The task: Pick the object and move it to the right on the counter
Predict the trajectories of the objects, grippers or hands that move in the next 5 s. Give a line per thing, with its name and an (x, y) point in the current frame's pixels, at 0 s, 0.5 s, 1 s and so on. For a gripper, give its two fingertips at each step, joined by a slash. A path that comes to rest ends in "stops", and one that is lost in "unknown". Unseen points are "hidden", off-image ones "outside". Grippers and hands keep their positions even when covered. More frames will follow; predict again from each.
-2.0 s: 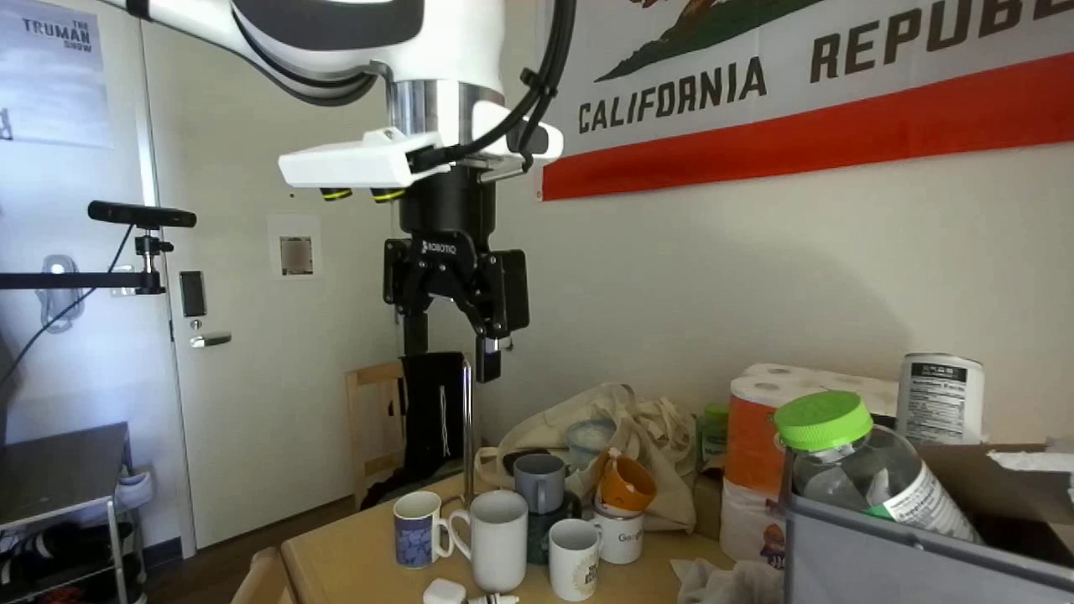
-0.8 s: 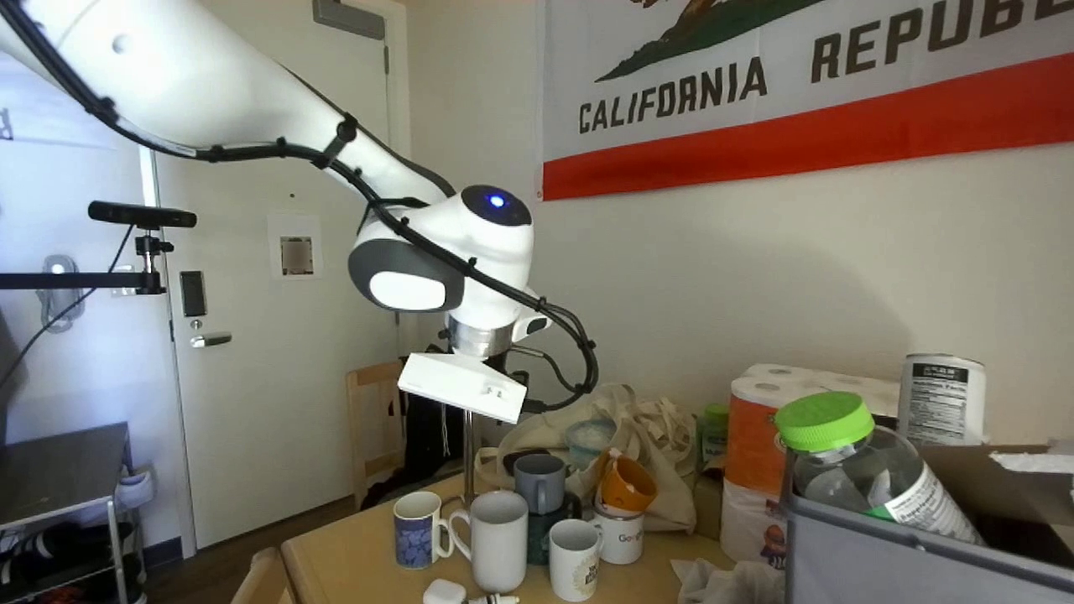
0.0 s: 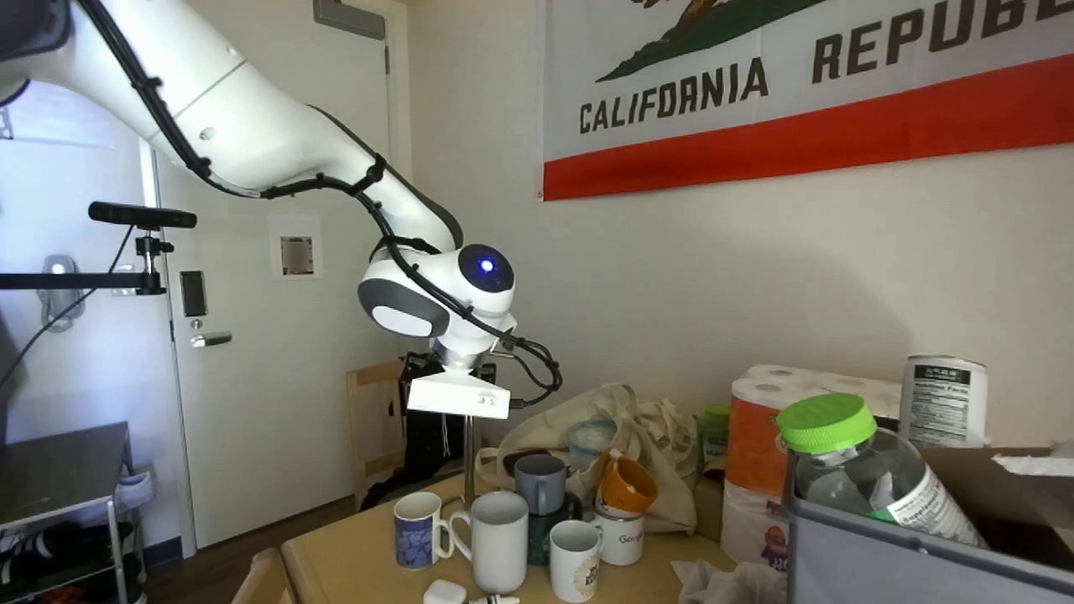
chrome paper towel holder: (468, 443) (468, 443) (468, 443) (468, 443) (468, 443) (469, 438) (473, 422) (479, 404) (505, 377) (530, 343) (581, 332)
gripper: (468, 397)/(419, 392) (488, 393)/(440, 392) (497, 385)/(451, 384) (490, 388)/(454, 385) (477, 394)/(466, 393) (475, 395)/(471, 394) (480, 378)/(477, 377) (489, 351)/(485, 350) (514, 325)/(510, 325) (545, 281)/(541, 281) (593, 265)/(589, 264)

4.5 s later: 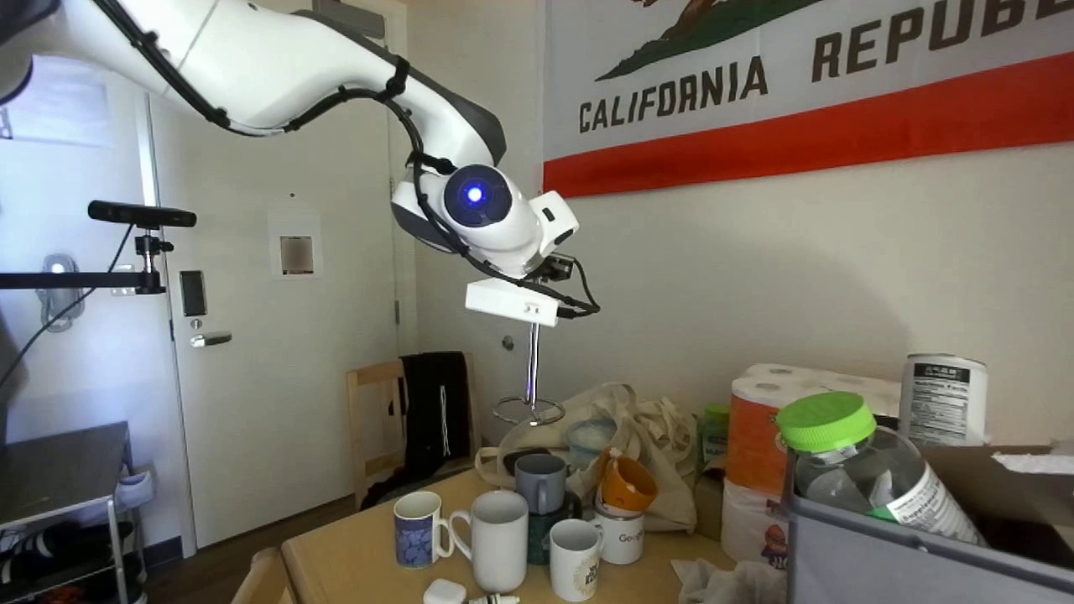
chrome paper towel holder: (532, 341) (583, 337) (614, 408) (562, 465) (553, 507) (553, 544) (553, 567) stops
gripper: (546, 280)/(543, 279) (598, 264)/(594, 264) (628, 318)/(623, 317) (578, 380)/(574, 378) (570, 427)/(565, 424) (569, 468)/(565, 466) (572, 471)/(567, 468) (592, 463)/(557, 448) (614, 457)/(555, 443) stops

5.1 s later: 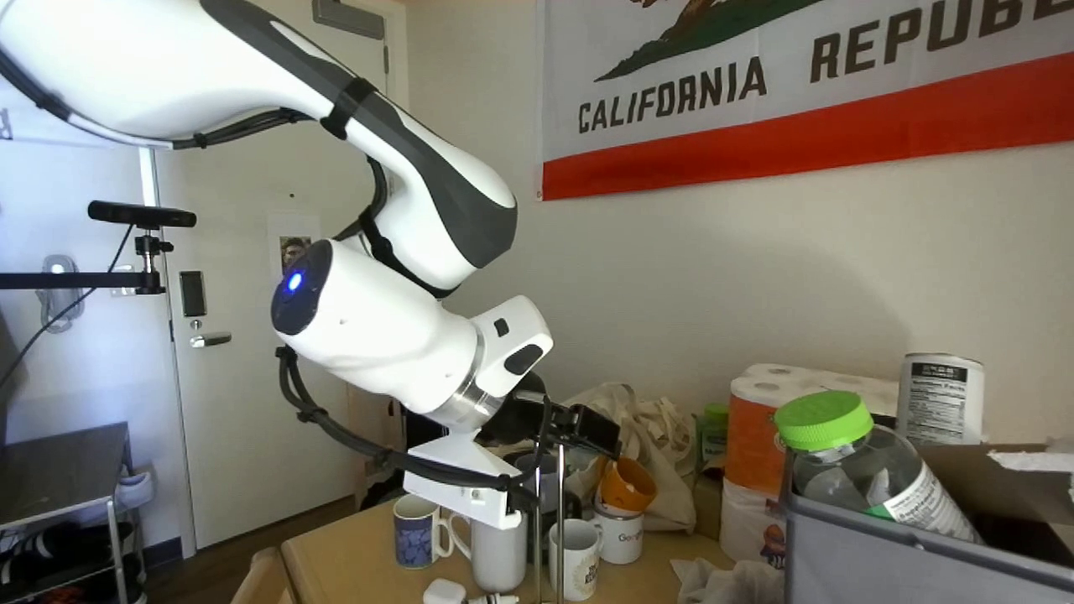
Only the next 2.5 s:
gripper: (611, 456)/(551, 446) (606, 454)/(547, 446) (608, 449)/(549, 449) (652, 468)/(581, 476) (651, 394)/(574, 410) (571, 247)/(504, 268)

